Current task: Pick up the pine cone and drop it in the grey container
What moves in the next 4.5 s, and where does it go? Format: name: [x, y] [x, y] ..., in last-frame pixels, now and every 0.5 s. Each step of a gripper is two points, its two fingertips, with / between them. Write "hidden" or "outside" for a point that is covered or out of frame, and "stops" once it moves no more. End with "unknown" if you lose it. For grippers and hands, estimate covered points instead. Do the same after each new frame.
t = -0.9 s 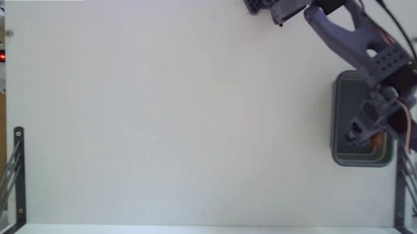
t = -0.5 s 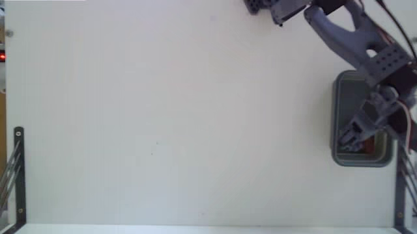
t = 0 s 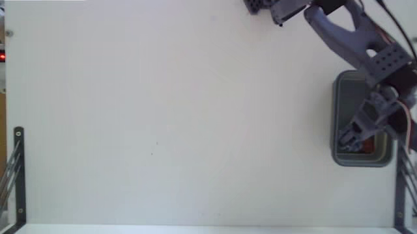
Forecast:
gripper: [386, 127]/[347, 78] [386, 127]/[347, 78] [381, 125]/[344, 75] [361, 125]/[330, 73] [333, 121]/[311, 65] [308, 111]/[296, 55] [289, 101]/[285, 47] [282, 96]/[282, 43] stops

